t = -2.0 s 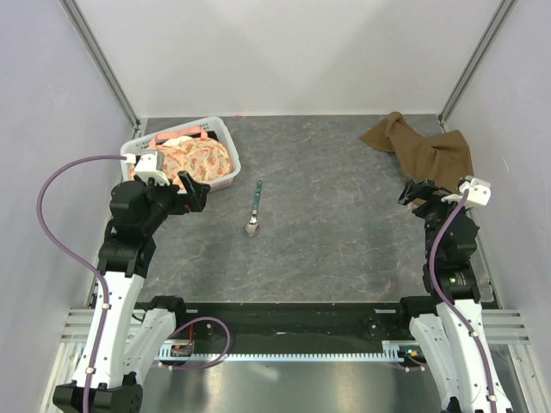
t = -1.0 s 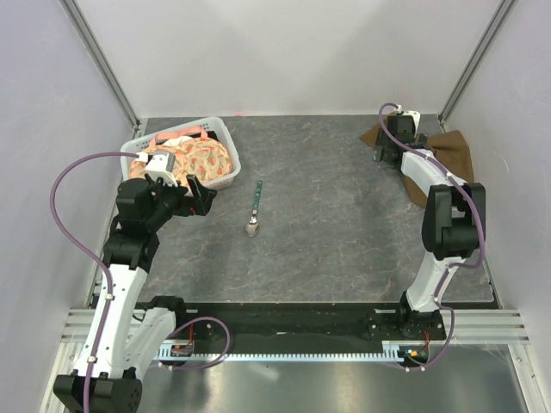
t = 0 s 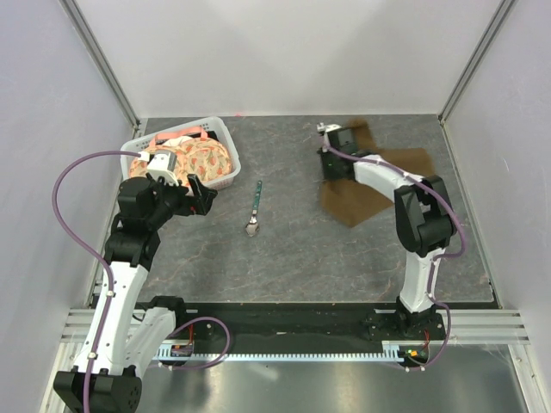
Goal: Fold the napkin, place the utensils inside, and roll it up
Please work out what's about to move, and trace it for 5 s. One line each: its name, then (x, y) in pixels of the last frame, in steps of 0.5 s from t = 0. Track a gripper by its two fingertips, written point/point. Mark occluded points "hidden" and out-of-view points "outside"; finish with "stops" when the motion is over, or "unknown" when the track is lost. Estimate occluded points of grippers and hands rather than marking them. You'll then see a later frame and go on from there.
brown cloth napkin: (370, 176) (339, 186) (338, 186) (338, 186) (339, 186) (342, 188) (343, 188) (340, 189) (337, 190) (335, 189) (330, 191)
robot's left gripper: (189, 188)/(215, 190) (221, 196)/(243, 200) (274, 227)/(294, 228) (286, 218)/(306, 219) (286, 210)/(305, 210) (316, 223)/(337, 230) (303, 225)/(326, 234) (320, 225)/(340, 236) (325, 236)/(343, 246) (333, 237)/(342, 243) (315, 241)/(315, 241)
robot's right gripper: (326, 175)/(329, 175) (369, 177)/(387, 180) (401, 197)/(417, 204) (410, 195)/(424, 203) (409, 189)/(420, 196) (407, 186)/(417, 192) (410, 188)/(413, 190) (399, 198)/(399, 198) (394, 203)/(394, 203) (394, 203)/(394, 203) (393, 205)/(402, 209)

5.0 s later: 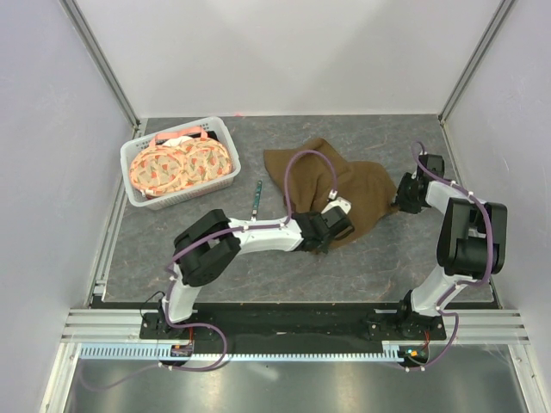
brown cloth napkin: (331, 190) (327, 195) (327, 196) (324, 194) (320, 187) (323, 195) (327, 200) (352, 186) (362, 185) (359, 197) (349, 209)
robot's left gripper: (320, 241)/(320, 241) (307, 239)/(307, 239) (306, 240)/(308, 241) (309, 233)/(309, 233) (296, 216)/(296, 216) (294, 236)/(296, 236) (300, 243)/(300, 243) (293, 197)/(293, 197) (254, 147)/(254, 147) (265, 121)/(265, 121) (285, 141)/(306, 142)
robot's right gripper: (393, 205)/(401, 208) (396, 208)/(409, 214) (400, 211)/(408, 214) (397, 208)/(397, 208) (401, 193)/(401, 193) (401, 209)/(401, 209) (402, 211)/(402, 211) (425, 163)/(425, 163) (509, 115)/(509, 115) (498, 116)/(498, 116) (407, 145)/(418, 149)

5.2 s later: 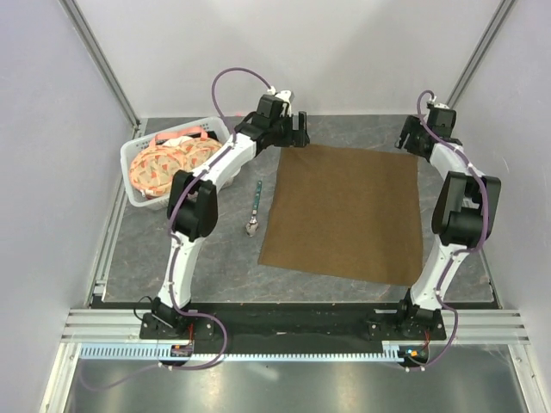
brown cloth napkin: (345, 213) (347, 205) (347, 205) (347, 205) (347, 205) (345, 206) (343, 207) (351, 199) (359, 192) (365, 188) (370, 183)
robot's left gripper: (286, 140)/(309, 141) (266, 129)/(292, 132) (214, 167)/(240, 168) (204, 166)/(232, 165) (202, 166)/(229, 165) (200, 166)/(228, 164) (200, 165)/(228, 164) (202, 167)/(229, 165) (206, 168)/(232, 167) stops
robot's right gripper: (398, 143)/(416, 149) (347, 177)/(368, 180) (279, 227)/(294, 219) (258, 253)/(268, 245) (261, 250)/(268, 245) (262, 250)/(262, 250) (261, 252)/(261, 252) (325, 190)/(325, 190) (361, 167)/(361, 167) (378, 162)/(378, 162) (390, 155)/(390, 155)

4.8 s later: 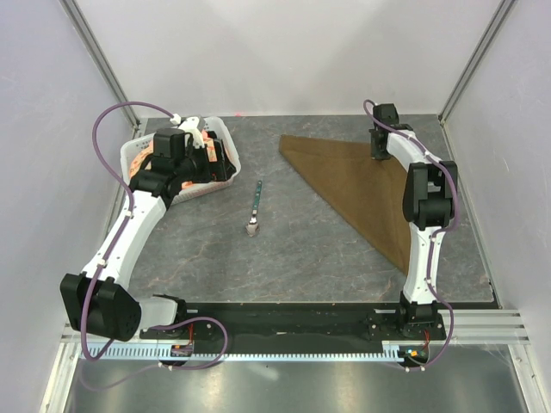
brown cloth napkin: (367, 186) (373, 180) (375, 179) (376, 177) (378, 175) (379, 174) (380, 173) (381, 171) (383, 168) stops
robot's right gripper: (383, 158)/(383, 158) (392, 148)/(392, 148) (398, 144)/(398, 144) (404, 139)/(404, 139) (406, 140)/(406, 140) (411, 139)/(411, 139) (412, 137)/(412, 137) (414, 134)/(414, 134) (417, 127)/(417, 127) (419, 122)/(419, 122) (405, 126)/(429, 130)

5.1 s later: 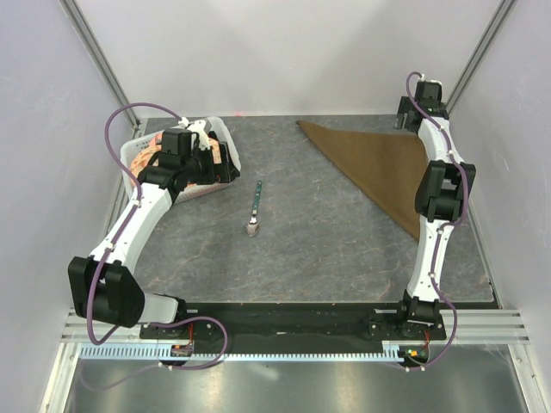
brown cloth napkin: (385, 168) (385, 168) (385, 168) (385, 168) (382, 170) (366, 181) (349, 193) (332, 206) stops
green-handled utensils: (255, 210) (255, 210) (255, 210) (255, 210) (255, 210) (255, 210) (255, 210) (255, 210) (254, 209) (257, 208) (271, 219)
robot's left gripper: (213, 175)/(238, 173) (215, 175)/(240, 174) (216, 175)/(241, 174) (216, 175)/(241, 173) (216, 174)/(241, 172) (217, 173)/(241, 171) (218, 164)/(242, 162) (213, 162)/(238, 160) stops
robot's right gripper: (404, 126)/(429, 130) (356, 156)/(372, 153) (349, 175)/(360, 171) (353, 181)/(359, 178) (354, 180)/(356, 180) (349, 184)/(349, 184) (307, 207)/(307, 207) (269, 213)/(280, 211) (252, 212)/(265, 212) (254, 207)/(261, 206) (269, 222)/(269, 222)

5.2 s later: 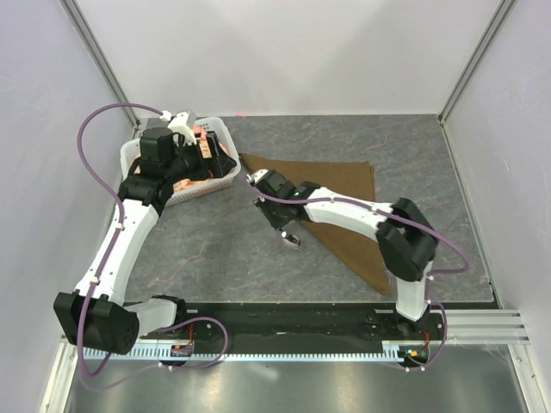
green-handled utensils: (277, 224) (308, 202) (311, 207) (312, 213) stops
robot's right gripper: (275, 221)/(275, 221) (306, 199)/(306, 199) (309, 206)/(309, 206) (308, 209)/(308, 209) (305, 209)/(317, 199) (347, 259)/(365, 261) (356, 269)/(377, 274) (356, 269)/(377, 274) (352, 273)/(372, 279) (349, 280)/(369, 286) (349, 280)/(371, 288)

